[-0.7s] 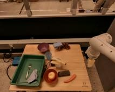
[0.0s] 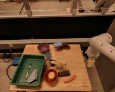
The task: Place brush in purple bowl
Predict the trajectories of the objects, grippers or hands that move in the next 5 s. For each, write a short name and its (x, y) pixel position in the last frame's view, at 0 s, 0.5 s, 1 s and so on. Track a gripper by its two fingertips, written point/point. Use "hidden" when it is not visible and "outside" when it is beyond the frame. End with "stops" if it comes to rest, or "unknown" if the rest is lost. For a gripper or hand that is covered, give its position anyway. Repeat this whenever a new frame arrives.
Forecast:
robot's right gripper: (88, 67)/(85, 54) (88, 67)/(85, 54) (88, 67)/(85, 54) (81, 67)/(77, 54) (78, 67)/(73, 54) (73, 67)/(68, 55) (71, 67)/(64, 55) (67, 67)/(60, 55) (65, 66)/(57, 55) (62, 67)/(54, 56) (59, 64)/(53, 57)

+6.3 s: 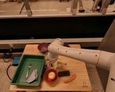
green plastic tray: (29, 70) (29, 70) (29, 70) (29, 70) (29, 70) (29, 70) (29, 70) (30, 70) (31, 69) stops
metal fork: (28, 71) (28, 71) (28, 71) (28, 71) (28, 71) (28, 71) (28, 71) (30, 71) (31, 70) stops
grey cloth: (33, 77) (33, 77) (33, 77) (33, 77) (33, 77) (33, 77) (33, 77) (34, 76) (35, 76) stops
yellow banana: (59, 61) (59, 61) (59, 61) (59, 61) (59, 61) (59, 61) (59, 61) (60, 61) stops
robot's right gripper: (54, 69)/(46, 59) (54, 69)/(45, 61) (54, 69)/(45, 61) (53, 69)/(44, 62) (53, 68)/(44, 61) (53, 68)/(44, 61) (53, 68)/(44, 61) (53, 69)/(44, 62) (55, 68)/(46, 61) (55, 68)/(46, 60) (55, 69)/(46, 61)

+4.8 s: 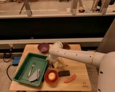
robot's right gripper: (55, 68)/(46, 60) (55, 69)/(48, 63) (56, 70)/(48, 63) (55, 71)/(47, 64) (54, 71)/(46, 64) (52, 69)/(48, 65) (50, 65)/(50, 64) (52, 67)/(47, 63) (54, 69)/(44, 62) (54, 69)/(45, 63) (55, 69)/(46, 62)

